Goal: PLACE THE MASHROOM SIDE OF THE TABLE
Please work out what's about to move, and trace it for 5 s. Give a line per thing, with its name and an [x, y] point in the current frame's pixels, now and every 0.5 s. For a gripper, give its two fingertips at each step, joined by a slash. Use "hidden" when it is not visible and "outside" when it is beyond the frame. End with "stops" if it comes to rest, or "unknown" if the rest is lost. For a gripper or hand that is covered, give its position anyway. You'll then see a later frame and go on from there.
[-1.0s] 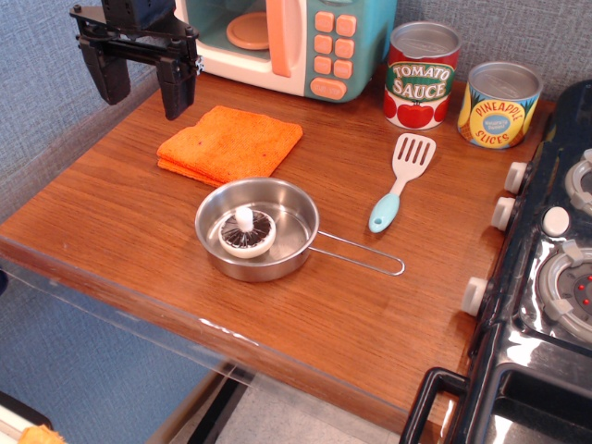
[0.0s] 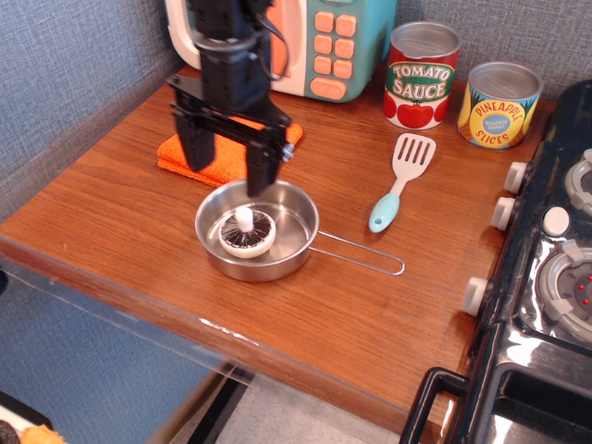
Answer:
white and brown toy mushroom: [247, 233] [247, 233] [247, 233] [247, 235] [244, 236] [246, 236] [262, 201] [319, 259] [333, 306] [326, 314] [328, 315]
black robot gripper: [199, 168]/[255, 193] [219, 184]/[273, 213] [228, 208]/[280, 239] [218, 227]/[271, 259] [216, 233]/[270, 263] [217, 235]/[270, 262] [234, 199]/[289, 229] [293, 248]/[343, 296] [305, 292]/[351, 347] [299, 296]/[345, 348] [313, 268]/[364, 320]

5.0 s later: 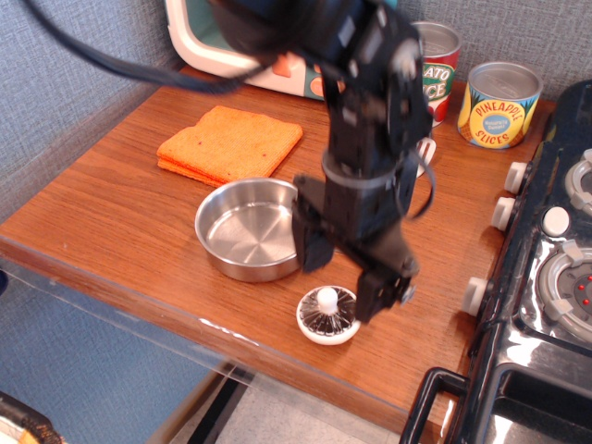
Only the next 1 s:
black robot gripper: [313, 268]/[364, 320] [276, 200]/[341, 238] [243, 201]/[311, 231]

